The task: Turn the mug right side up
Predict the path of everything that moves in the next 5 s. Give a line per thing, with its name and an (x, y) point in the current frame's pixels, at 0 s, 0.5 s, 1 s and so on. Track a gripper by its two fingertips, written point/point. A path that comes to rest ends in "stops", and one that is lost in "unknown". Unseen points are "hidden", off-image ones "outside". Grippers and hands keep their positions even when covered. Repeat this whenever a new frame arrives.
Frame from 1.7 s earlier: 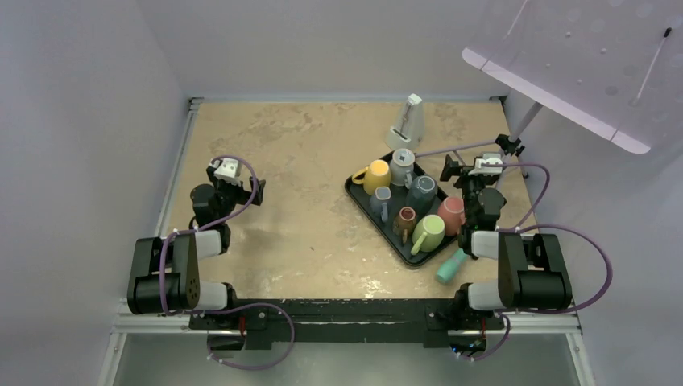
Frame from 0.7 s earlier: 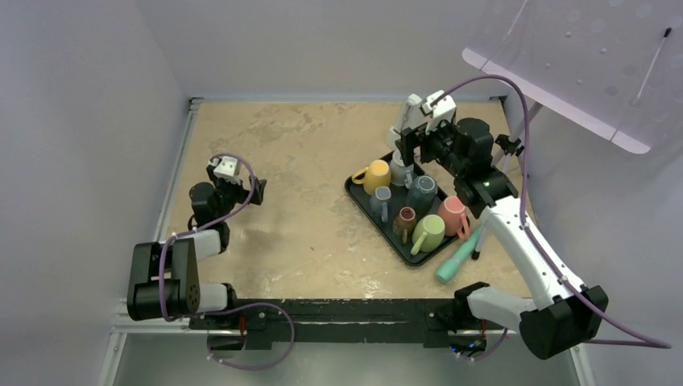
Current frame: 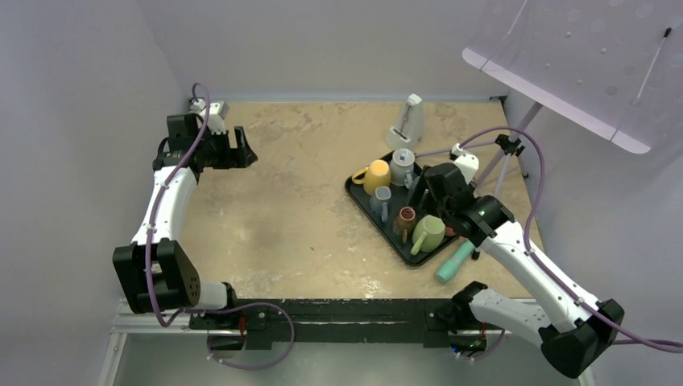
light green mug: (428, 232) (428, 232) (427, 234) (425, 236) (425, 236) hidden hidden hidden (437, 213) (429, 190) (388, 152)
pink mug: (452, 215) (452, 216) (448, 215) (442, 212) (442, 213) (444, 210) (443, 208) (442, 206) (443, 206) (443, 209) hidden
robot's left gripper: (232, 158)/(256, 157) (232, 163)/(256, 161) (232, 163)/(255, 161) (231, 163)/(255, 161) (230, 164)/(254, 162) (231, 166)/(255, 163) (233, 165)/(256, 162) (233, 165)/(256, 163) (234, 165)/(257, 163) (262, 158)/(279, 156) (318, 160)/(324, 154)
robot's right gripper: (417, 193)/(443, 203) (450, 189)/(475, 204) (440, 192)/(458, 204) (443, 184)/(466, 193) (407, 207)/(427, 214) (392, 246)/(409, 255) (410, 246)/(422, 255) (418, 239)/(425, 244) (425, 236)/(427, 237) (429, 210)/(432, 211) (367, 160)/(370, 161)

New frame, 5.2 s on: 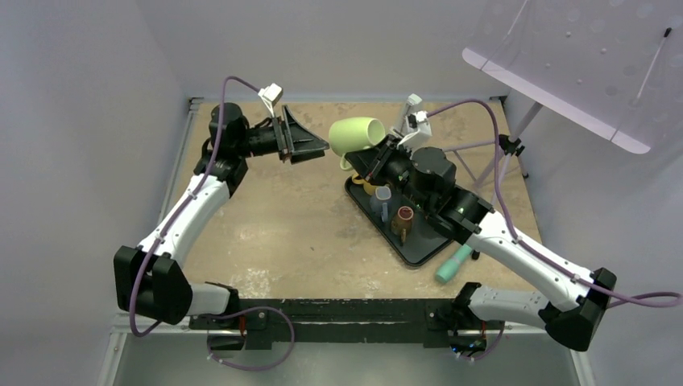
light green mug: (356, 136) (335, 139) (310, 141) (236, 144) (215, 146) stops
small brown mug: (402, 221) (402, 221) (402, 221) (402, 221) (402, 221) (402, 221) (402, 221) hidden hidden (406, 195) (400, 173)
robot's left gripper: (324, 152)/(328, 144) (326, 139)/(326, 137) (316, 148)/(317, 147) (236, 141)/(237, 142) (223, 145)/(224, 145) (219, 148)/(230, 155) (205, 112)/(228, 126) (228, 141)/(248, 150) (232, 140)/(250, 148) (236, 144)/(254, 151) (291, 151)/(302, 158)
robot's right gripper: (349, 154)/(351, 154) (329, 153)/(331, 154) (322, 159)/(338, 163) (328, 165)/(351, 164) (334, 171)/(358, 168) (346, 174)/(372, 173) (389, 211)/(407, 214) (395, 228)/(413, 232) (400, 226)/(406, 228) (406, 223)/(407, 224) (395, 177)/(396, 177)

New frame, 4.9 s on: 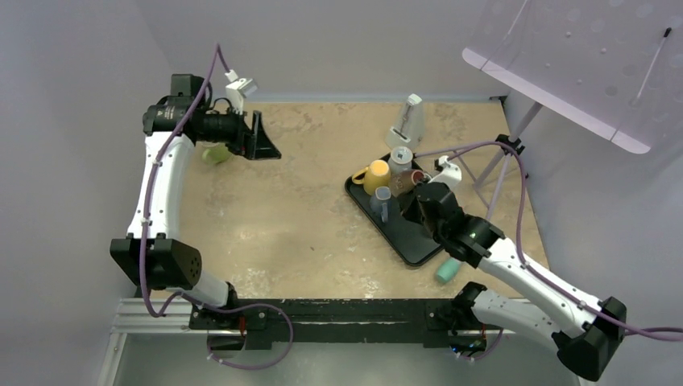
small brown mug: (411, 181) (369, 147) (342, 127) (334, 128) (303, 133) (260, 143) (246, 148) stops
robot's left gripper: (266, 147)/(281, 154) (316, 144)/(319, 146) (330, 139)/(331, 139) (331, 137)/(331, 137) (307, 132)/(308, 133) (256, 151)/(257, 151) (250, 157)/(252, 158) (244, 139)/(258, 149) (248, 120)/(264, 132) (260, 142)/(278, 150) (296, 153)/(305, 154)
robot's right gripper: (401, 197)/(402, 198) (358, 144)/(359, 145) (335, 146)/(335, 146) (326, 150)/(327, 150) (317, 169)/(338, 170) (334, 184)/(359, 184) (340, 187)/(366, 188) (364, 204)/(389, 205) (376, 208)/(391, 208) (381, 207)/(384, 207) (347, 158)/(349, 159)

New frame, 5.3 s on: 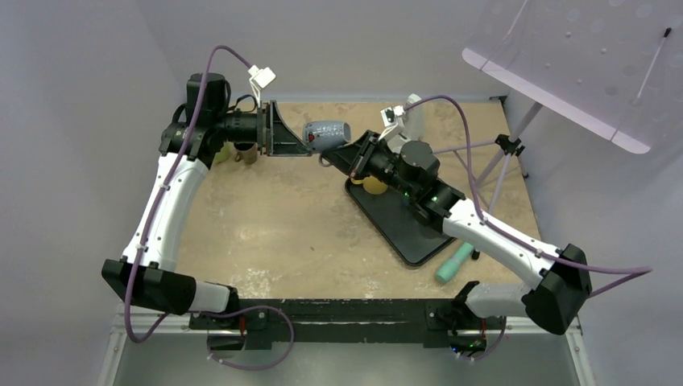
small gray-blue mug: (327, 136) (324, 135) (321, 133) (300, 136) (215, 178) (200, 182) stops
pink mug: hidden hidden hidden hidden (442, 210) (442, 210) (442, 210) (442, 210) (421, 215) (402, 218) (396, 217)
robot's left gripper: (307, 149)/(311, 150) (304, 140)/(309, 144) (310, 133)/(314, 137) (309, 133)/(309, 134) (224, 179)/(226, 180) (207, 184)/(209, 185) (206, 185)/(217, 190) (206, 174)/(222, 180) (207, 171)/(223, 178) (211, 169)/(227, 174) (214, 170)/(229, 176)
robot's right gripper: (324, 154)/(325, 154) (321, 145)/(322, 145) (319, 151)/(321, 151) (301, 156)/(312, 155) (312, 178)/(336, 177) (320, 179)/(344, 177) (367, 176)/(397, 179) (438, 184)/(465, 199) (424, 194)/(445, 207) (391, 220)/(416, 227) (389, 223)/(405, 226)

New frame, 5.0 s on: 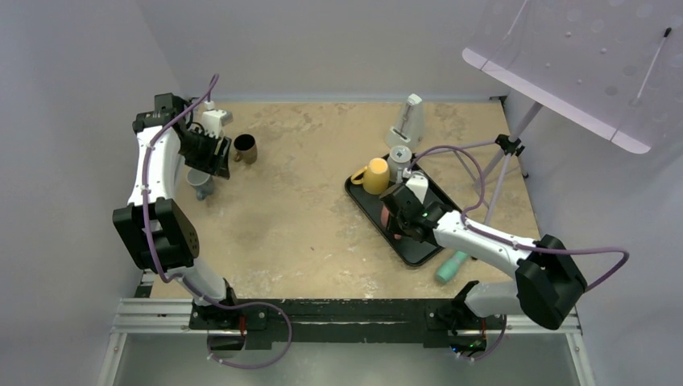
pink mug: (396, 216) (375, 178) (352, 144) (325, 129) (315, 122) (282, 130) (227, 181) stops
robot's left gripper: (214, 170)/(229, 176) (224, 160)/(245, 167) (278, 139)/(285, 150) (293, 131)/(296, 133) (307, 132)/(307, 132) (280, 142)/(281, 142) (233, 186)/(235, 187) (233, 184)/(239, 188) (230, 169)/(245, 180) (234, 187)/(248, 197) (236, 187)/(250, 197)
robot's right gripper: (392, 223)/(401, 224) (393, 213)/(396, 213) (345, 157)/(347, 157) (328, 148)/(329, 148) (318, 143)/(319, 143) (324, 151)/(343, 154) (339, 165)/(363, 167) (370, 179)/(402, 183) (357, 167)/(383, 157) (342, 177)/(357, 156) (358, 189)/(370, 171)

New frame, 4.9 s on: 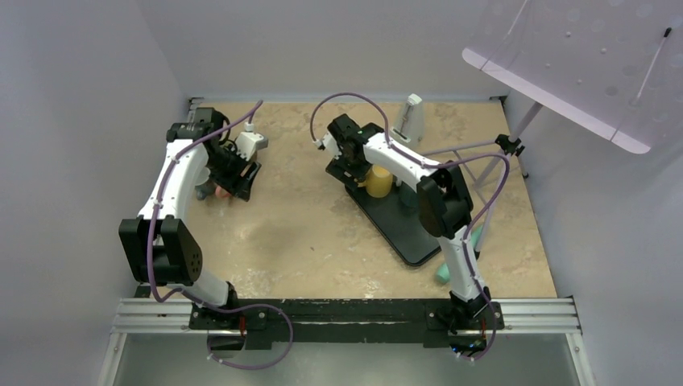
yellow mug: (378, 180) (390, 196) (389, 200) (376, 183) (356, 162) (337, 163) (323, 161) (282, 164) (257, 172) stops
robot's left gripper: (235, 188)/(249, 199) (238, 184)/(252, 195) (239, 183)/(253, 194) (264, 166)/(278, 177) (309, 153)/(313, 161) (322, 155)/(323, 161) (324, 167)/(324, 167) (285, 173)/(286, 174) (265, 178)/(266, 179) (263, 172)/(271, 179) (261, 150)/(274, 163)
robot's right gripper: (355, 187)/(368, 167) (373, 199)/(382, 186) (380, 192)/(381, 190) (375, 168)/(377, 166) (357, 140)/(359, 138) (337, 139)/(339, 137) (326, 140)/(334, 132) (330, 150)/(355, 138) (361, 155)/(392, 150) (382, 165)/(404, 163) (393, 170)/(407, 169)

